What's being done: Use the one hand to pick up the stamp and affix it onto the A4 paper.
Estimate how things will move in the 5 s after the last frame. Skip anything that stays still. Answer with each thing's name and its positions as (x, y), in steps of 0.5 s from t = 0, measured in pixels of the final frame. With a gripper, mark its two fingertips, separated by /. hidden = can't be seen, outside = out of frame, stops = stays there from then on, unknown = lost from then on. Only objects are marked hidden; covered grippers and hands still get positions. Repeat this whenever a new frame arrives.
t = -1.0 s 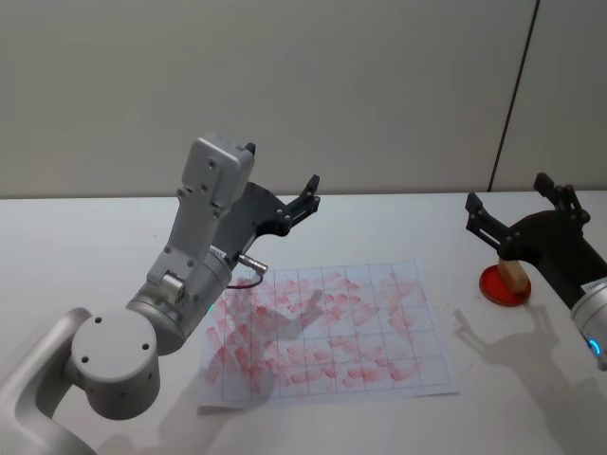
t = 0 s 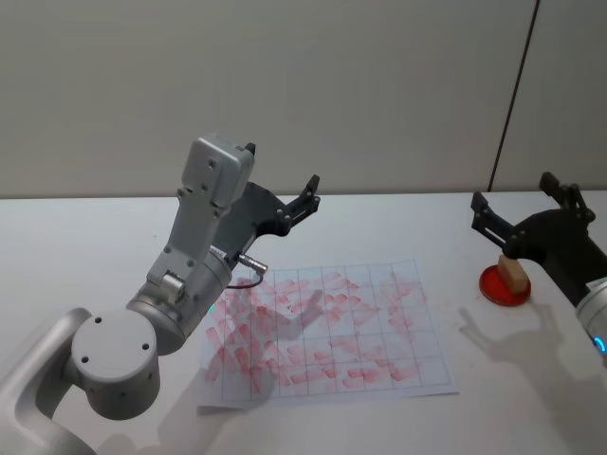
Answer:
wooden stamp: (513, 274) (513, 274) (513, 274) (513, 274) (513, 274) (513, 274) (510, 276) (503, 272) (487, 246) (461, 223) (424, 269)
red round ink pad: (505, 285) (505, 285) (505, 285) (505, 285) (505, 285) (505, 285) (504, 286) (495, 285) stops
robot's right gripper: (477, 202)/(541, 183) (502, 221)/(563, 205) (503, 249)/(562, 234) (496, 267)/(554, 254) (498, 272)/(537, 263) (508, 277)/(521, 274) (506, 282)/(518, 280) (501, 283)/(513, 281) (492, 243)/(505, 240) (453, 225)/(466, 220) (402, 266)/(413, 259)

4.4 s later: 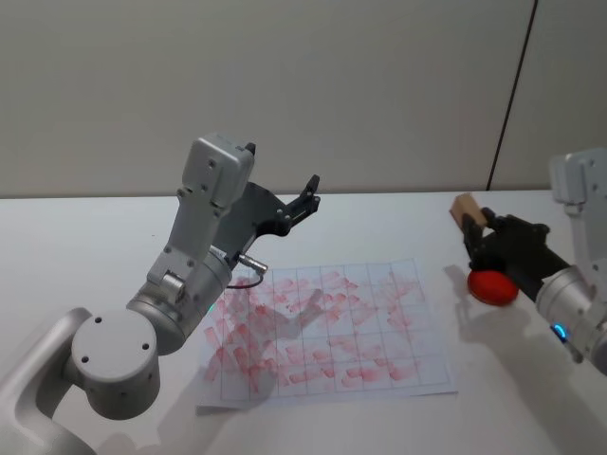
wooden stamp: (469, 214) (432, 260) (395, 306) (382, 330) (383, 335) (387, 314) (396, 280) (411, 253) (449, 255) (487, 258) (496, 269)
robot's right gripper: (464, 223)/(477, 218) (410, 256)/(421, 249) (381, 322)/(391, 313) (384, 342)/(393, 333) (384, 346)/(394, 337) (382, 350)/(391, 342) (381, 318)/(391, 310) (415, 253)/(427, 247) (466, 250)/(479, 245) (492, 263)/(504, 260) (484, 272)/(508, 266)

